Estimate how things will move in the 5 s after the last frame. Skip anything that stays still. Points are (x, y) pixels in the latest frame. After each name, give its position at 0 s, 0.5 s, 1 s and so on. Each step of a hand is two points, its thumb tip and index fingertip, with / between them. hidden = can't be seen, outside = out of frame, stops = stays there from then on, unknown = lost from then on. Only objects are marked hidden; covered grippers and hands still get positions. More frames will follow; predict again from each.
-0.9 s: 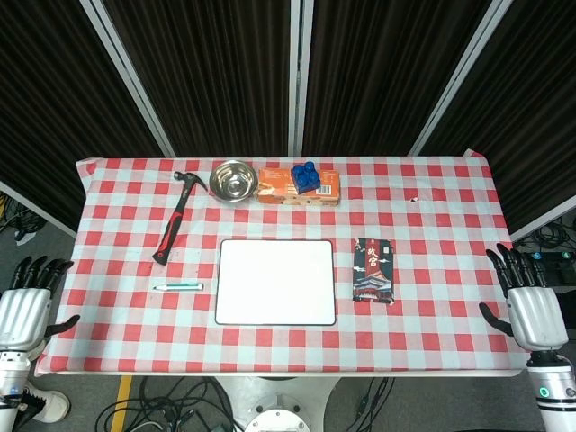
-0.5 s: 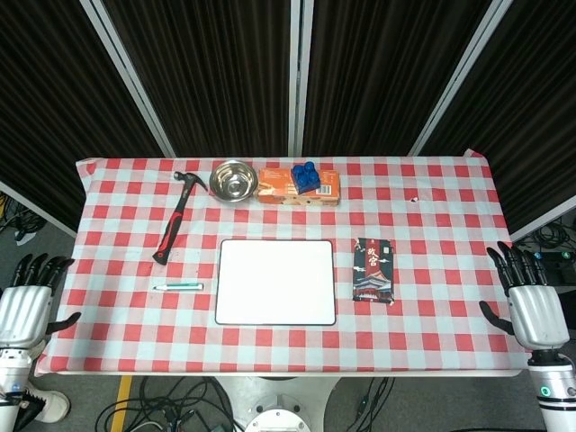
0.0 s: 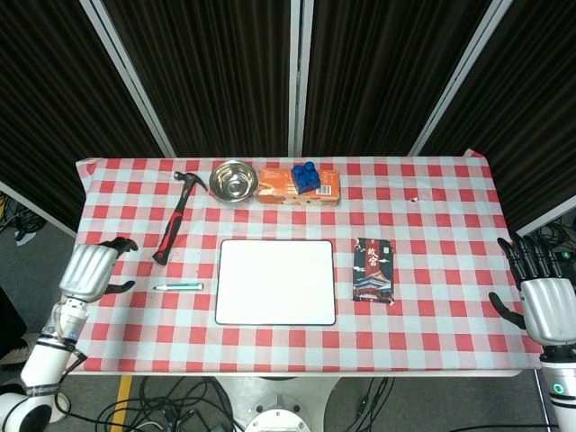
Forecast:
green and white marker pen: (178, 287) (178, 287) (178, 287) (178, 287) (180, 285) (210, 277) (246, 273) (253, 274) (271, 277) (277, 267) (269, 267)
left robot hand: (133, 283)/(137, 248) (172, 288)/(175, 261) (190, 290)/(194, 273) (191, 291)/(195, 279) (191, 289)/(196, 279) (218, 281)/(221, 267) (255, 278)/(259, 265) (261, 278)/(265, 266) (278, 282)/(283, 270) (285, 272)/(289, 260) (278, 271)/(281, 259)
right robot hand: (491, 293)/(499, 239) (496, 297)/(505, 242) (499, 300)/(509, 245) (500, 301)/(510, 246) (499, 301)/(510, 246) (499, 301)/(508, 246) (499, 303)/(508, 247) (498, 303)/(506, 248) (503, 304)/(513, 248) stops

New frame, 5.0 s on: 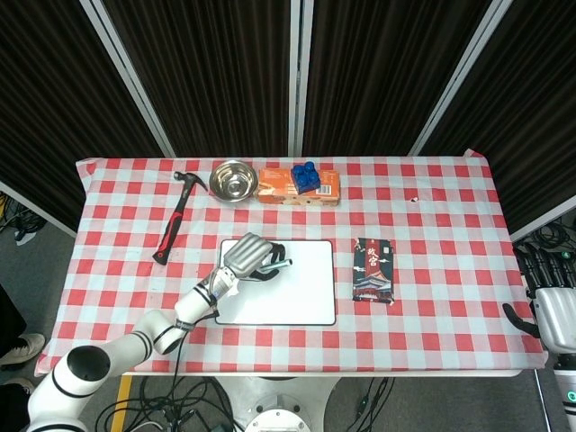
green and white marker pen: (269, 267) (266, 283) (265, 283) (270, 273) (271, 274) (269, 275) (281, 283) (269, 270) (208, 269) (182, 283) (182, 283)
left robot hand: (278, 271)/(281, 259) (273, 288)/(276, 276) (271, 287)/(275, 275) (277, 276)/(279, 265) (279, 277)/(280, 266) (275, 279)/(277, 267) (288, 286)/(290, 274) (276, 275)/(279, 262) (216, 274)/(220, 260) (176, 284)/(179, 261) (126, 270)/(117, 218)

